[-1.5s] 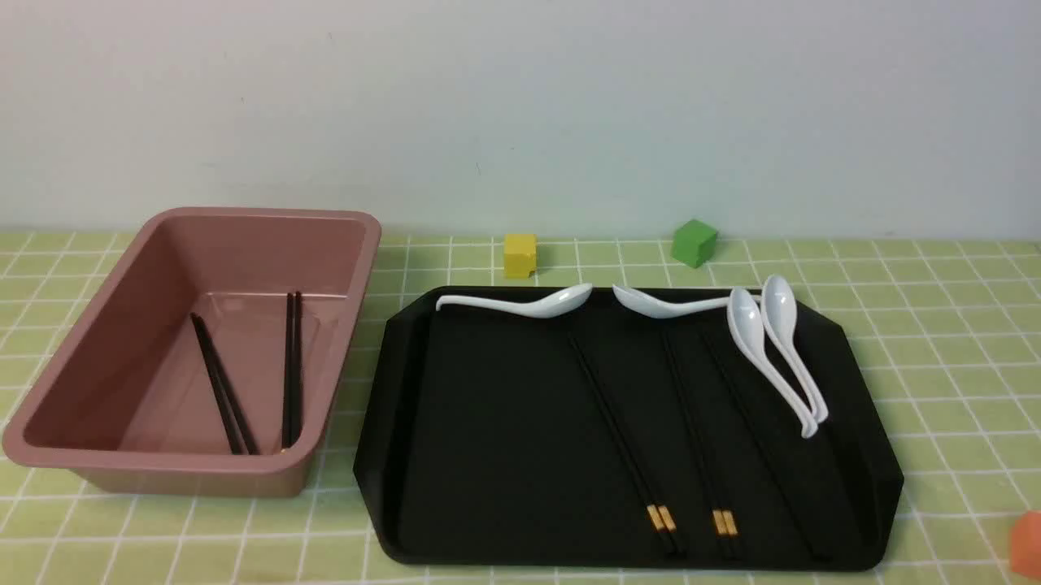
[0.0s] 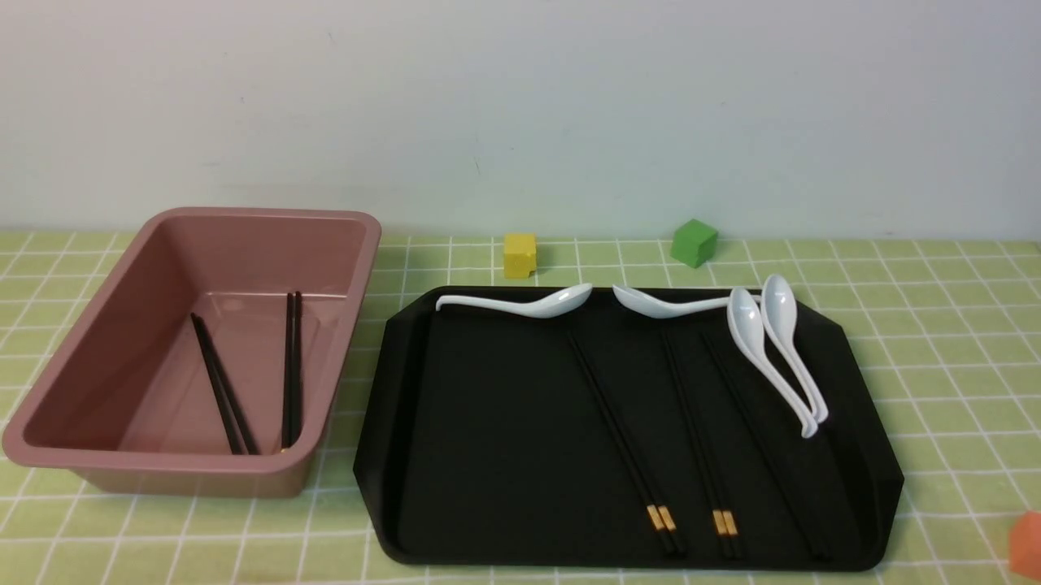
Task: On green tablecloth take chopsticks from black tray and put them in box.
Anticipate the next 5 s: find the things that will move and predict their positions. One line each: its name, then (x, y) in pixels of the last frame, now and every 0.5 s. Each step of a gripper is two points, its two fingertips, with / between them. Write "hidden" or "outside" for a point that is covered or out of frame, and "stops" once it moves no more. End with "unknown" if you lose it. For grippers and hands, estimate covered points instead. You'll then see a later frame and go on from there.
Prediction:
black chopstick with gold band: (618, 444) (618, 444) (618, 444) (618, 444) (618, 444) (618, 444) (619, 444) (606, 388) (511, 310) (294, 351) (198, 376)
black chopstick with gold band: (628, 442) (628, 442) (628, 442) (628, 442) (628, 442) (628, 442) (628, 442) (616, 388) (522, 312) (302, 353) (238, 378)
robot's left gripper: outside (27, 519)/(14, 504) (259, 549)/(259, 549) (456, 476)/(466, 470) (622, 463)/(666, 444) (619, 470)/(654, 452) (621, 478)/(652, 461) (622, 468)/(635, 463) (452, 179)/(469, 174) (183, 334)/(200, 330) (194, 394)/(226, 386)

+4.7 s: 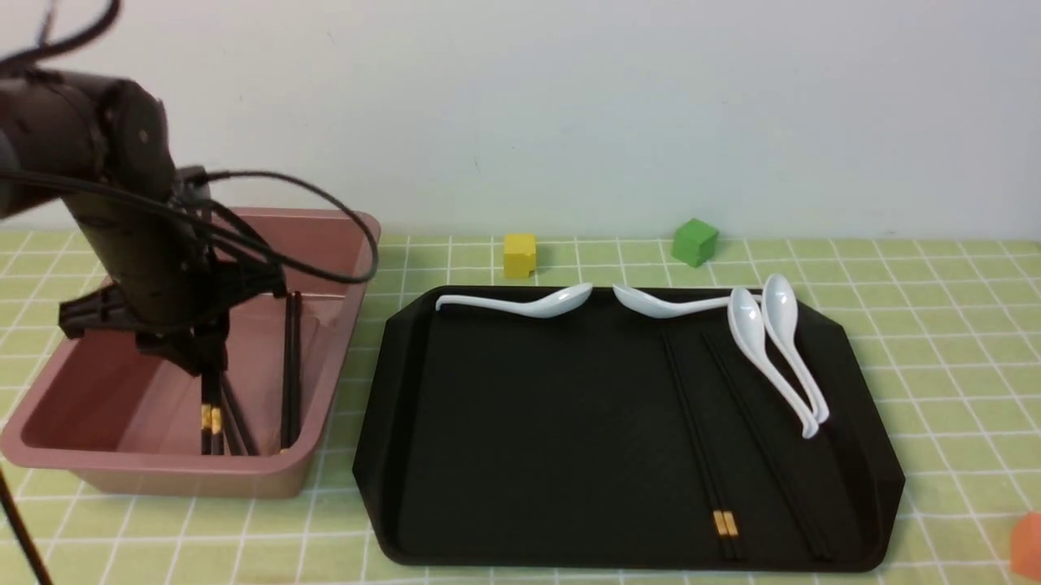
black chopstick with gold band: (215, 369) (254, 384) stops
robot's left gripper: (202, 363)/(219, 359) (161, 351)/(171, 349) outside outside outside outside outside stops

